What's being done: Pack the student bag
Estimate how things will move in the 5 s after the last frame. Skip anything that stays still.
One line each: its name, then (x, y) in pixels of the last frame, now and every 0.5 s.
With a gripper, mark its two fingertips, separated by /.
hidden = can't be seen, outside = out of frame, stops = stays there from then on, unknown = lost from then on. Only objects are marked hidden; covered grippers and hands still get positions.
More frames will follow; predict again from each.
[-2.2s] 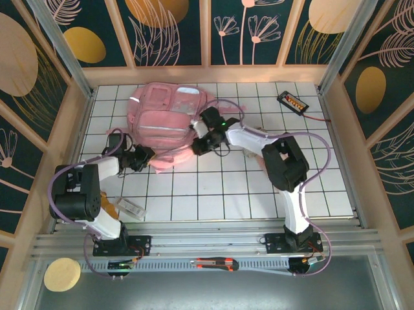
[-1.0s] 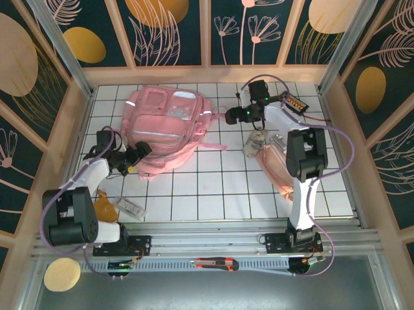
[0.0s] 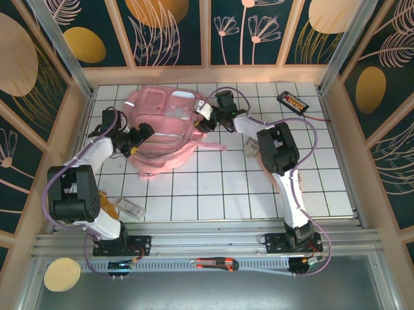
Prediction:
pink backpack: (165, 128) (165, 128) (167, 129) (171, 133) (176, 136) (178, 136) (180, 135) (180, 135) (182, 134) (187, 131) (189, 130)
robot's left gripper: (137, 148)/(151, 134) (138, 149)/(152, 135) (142, 145)/(157, 132) (148, 149)/(162, 135) (147, 141)/(166, 132) (149, 131)/(167, 145) (160, 135)/(170, 150) (159, 133)/(170, 153) (164, 139)/(170, 150) (168, 131)/(168, 132) (178, 128)/(178, 128)
robot's right gripper: (195, 125)/(200, 115) (197, 124)/(197, 123) (200, 128)/(200, 128) (199, 143)/(199, 142) (196, 151)/(196, 151) (197, 143)/(197, 142) stops

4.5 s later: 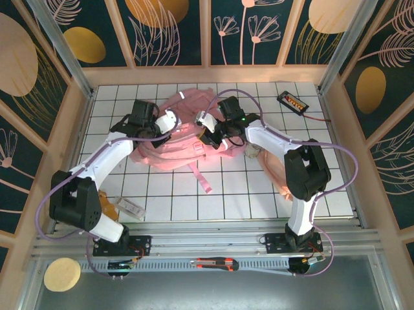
pink backpack: (187, 131) (189, 130) (190, 130) (191, 129) (191, 130) (192, 130) (194, 130) (196, 126) (200, 124) (207, 125) (207, 127)
robot's left gripper: (168, 131)/(168, 131) (178, 128)/(179, 128) (185, 126)/(186, 126) (187, 121)/(188, 121) (198, 121)/(198, 121) (203, 121)/(204, 121) (211, 114)/(211, 114) (208, 106)/(209, 106) (214, 102)/(215, 101) (218, 105)/(219, 105) (219, 106)/(219, 106)
robot's right gripper: (199, 139)/(199, 139) (198, 142)/(198, 142) (191, 142)/(191, 142) (195, 136)/(195, 136) (209, 129)/(209, 129) (204, 143)/(204, 144) (198, 140)/(198, 140) (186, 137)/(186, 137) (183, 147)/(191, 149) (226, 119)/(235, 126) (223, 111)/(226, 115)

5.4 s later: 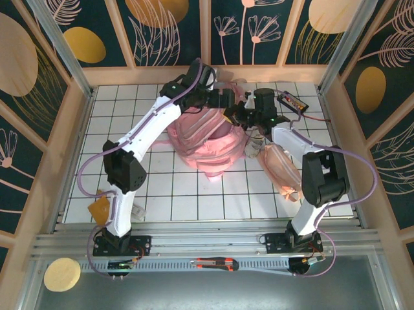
pink backpack: (208, 129) (204, 125) (197, 123) (195, 123) (195, 123) (195, 122) (193, 123) (190, 125) (189, 129) (187, 130) (186, 130)
robot's left gripper: (210, 100)/(230, 100) (180, 133)/(201, 131) (185, 144)/(196, 142) (185, 137)/(195, 136) (182, 136)/(192, 136) (186, 136)/(192, 136) (183, 137)/(184, 137) (162, 142)/(162, 142) (159, 141)/(160, 141) (166, 149)/(166, 149) (166, 149)/(166, 149)
robot's right gripper: (222, 114)/(223, 114) (212, 104)/(212, 105) (203, 102)/(204, 103) (203, 102)/(203, 102) (202, 101)/(203, 101) (203, 102)/(203, 102) (203, 103)/(204, 104) (203, 107)/(204, 108) (204, 104)/(209, 110) (192, 107)/(200, 116) (190, 122)/(190, 122)

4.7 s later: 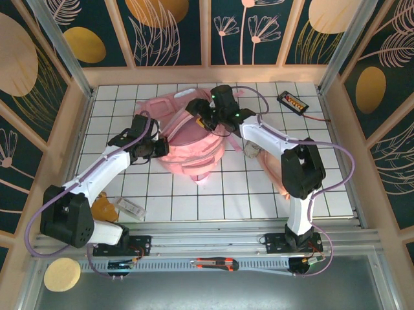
robot's left gripper: (166, 149)/(166, 149) (158, 148)/(159, 148) (146, 147)/(146, 147) (114, 141)/(137, 138) (151, 121)/(173, 130) (167, 123)/(189, 136) (165, 118)/(179, 125) (174, 123)/(175, 124) (176, 126)/(177, 127) stops
robot's right gripper: (187, 110)/(197, 120) (194, 123)/(195, 124) (191, 123)/(192, 124) (193, 122)/(194, 122) (190, 115)/(191, 116) (188, 111)/(189, 112) (188, 110)/(188, 111) (186, 106)/(192, 113) (237, 94)/(253, 105) (264, 154)/(282, 156) (258, 171)/(272, 170)

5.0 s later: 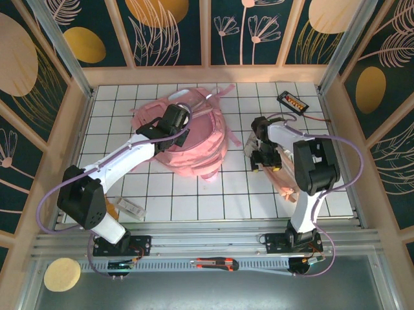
pink backpack: (184, 131) (185, 131) (186, 132) (191, 133) (194, 133) (195, 134) stops
peach pencil case: (280, 171) (274, 158) (267, 145) (241, 121) (213, 118) (202, 128) (195, 127) stops
robot's left gripper: (176, 129)/(177, 129) (176, 128)/(177, 129) (176, 126)/(177, 127) (181, 122)/(181, 122) (183, 121)/(184, 121) (185, 120)/(185, 120) (189, 121)/(190, 121) (192, 121)/(193, 121) (192, 121)/(192, 122) (187, 122)/(188, 123) (187, 123)/(187, 123)
robot's right gripper: (257, 171)/(272, 170) (267, 171)/(268, 171) (266, 151)/(266, 151) (240, 108)/(240, 108) (216, 110)/(216, 110) (209, 129)/(209, 129) (201, 124)/(201, 125) (197, 120)/(204, 128) (211, 116)/(222, 125) (260, 115)/(276, 129) (251, 138)/(269, 149)

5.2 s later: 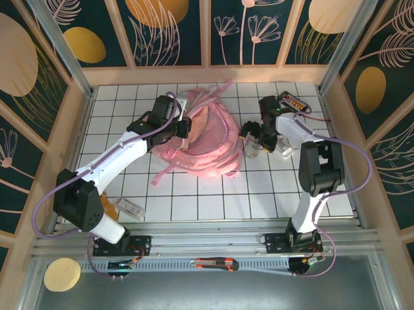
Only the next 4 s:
small grey patterned pouch: (255, 143) (254, 142) (253, 141) (254, 140) (254, 139) (254, 139) (254, 141) (232, 130) (202, 131)
robot's right gripper: (243, 138)/(262, 148) (240, 137)/(259, 147) (243, 138)/(261, 147) (244, 138)/(259, 148) (249, 124)/(266, 134) (246, 132)/(262, 139) (250, 135)/(261, 140) (239, 108)/(249, 117) (194, 122)/(202, 132)

